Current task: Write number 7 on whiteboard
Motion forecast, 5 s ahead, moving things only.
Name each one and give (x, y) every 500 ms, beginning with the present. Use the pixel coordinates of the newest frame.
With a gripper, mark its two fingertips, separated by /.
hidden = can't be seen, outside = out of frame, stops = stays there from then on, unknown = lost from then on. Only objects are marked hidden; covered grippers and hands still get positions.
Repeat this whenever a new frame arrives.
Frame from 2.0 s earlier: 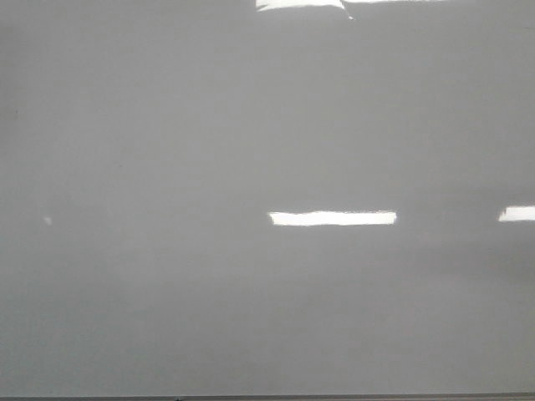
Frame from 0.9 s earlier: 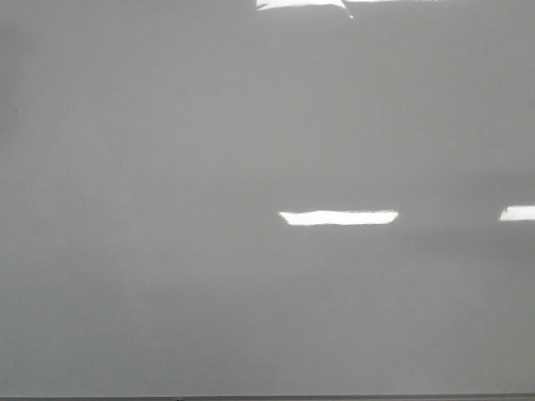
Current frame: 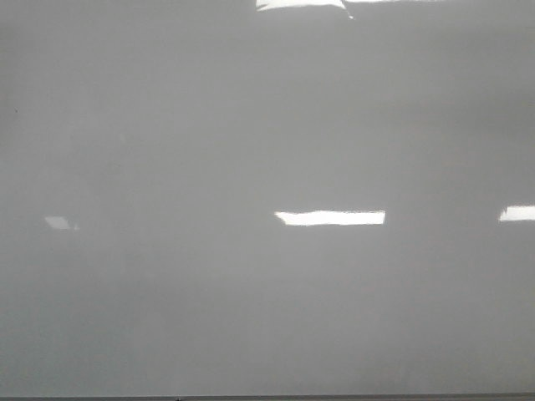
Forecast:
whiteboard marker with taped red magnet: hidden hidden hidden hidden hidden hidden hidden (7, 15) (159, 93) (235, 116) (242, 118)
left gripper: outside outside outside outside outside outside outside (0, 74)/(2, 63) (107, 171)/(125, 155) (162, 207)/(185, 190) (168, 208)/(191, 190)
right gripper: outside outside outside outside outside outside outside outside outside (434, 158)/(417, 100) (312, 120)/(304, 76)

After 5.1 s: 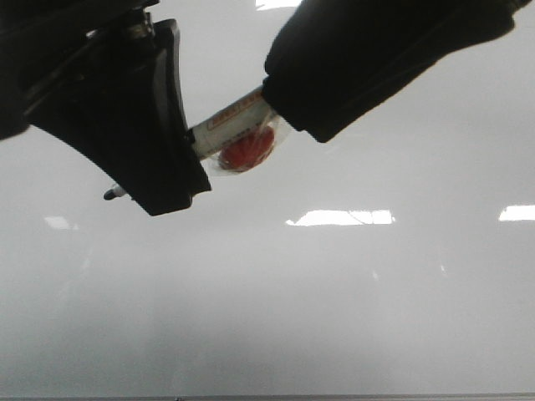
whiteboard marker with taped red magnet: (243, 119) (315, 88) (424, 38) (414, 19) (372, 28) (431, 32) (400, 115) (376, 95) (362, 77) (355, 67) hidden
left gripper: (170, 208)/(192, 190) (103, 132)/(119, 119) (0, 10)/(7, 3) outside outside outside outside (219, 58)/(237, 32) (270, 112)/(293, 80) (309, 152)/(334, 117) outside
right gripper: (281, 110)/(274, 70) (358, 68)/(349, 41) (476, 13)/(466, 0) (444, 15)/(437, 2) (391, 23)/(384, 8) (455, 27)/(447, 9) (431, 104)/(422, 85) (452, 60)/(419, 35) (445, 42)/(407, 14) (448, 34)/(414, 6) (478, 32)/(453, 7)

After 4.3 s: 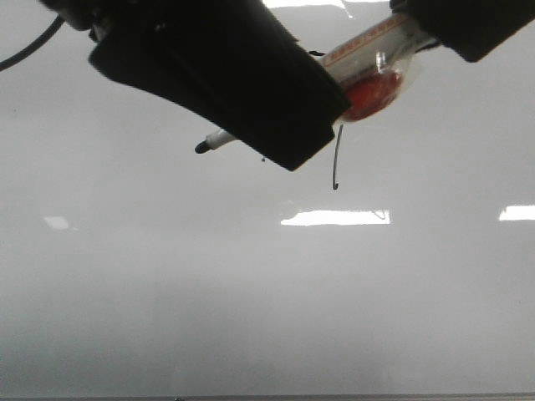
right gripper: (436, 35)/(400, 5) (466, 33)/(438, 6) (496, 30)/(476, 8) (514, 30)/(499, 10) (513, 36)/(498, 16) (512, 39)/(497, 19) (518, 34)/(503, 14) (522, 29)/(507, 9) outside outside outside

